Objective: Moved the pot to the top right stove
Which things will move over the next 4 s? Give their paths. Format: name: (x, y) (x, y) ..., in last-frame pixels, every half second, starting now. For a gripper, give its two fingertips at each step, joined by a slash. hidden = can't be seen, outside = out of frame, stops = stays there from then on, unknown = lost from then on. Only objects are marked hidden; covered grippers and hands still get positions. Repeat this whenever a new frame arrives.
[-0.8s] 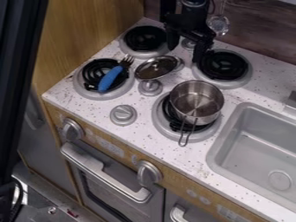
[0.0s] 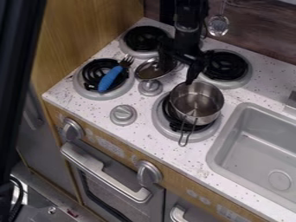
steel pot with wire handle: (197, 104) (197, 104) (197, 104) (196, 103) (194, 101) (200, 91) (215, 75) (226, 62) (225, 62)
black robot gripper: (162, 70)/(188, 84) (187, 76)/(214, 89) (196, 96)/(224, 107) (201, 109)/(222, 120) (205, 114)/(215, 121) (214, 106)/(218, 109) (227, 90)/(230, 94) (237, 77)/(240, 82) (234, 77)/(237, 82)

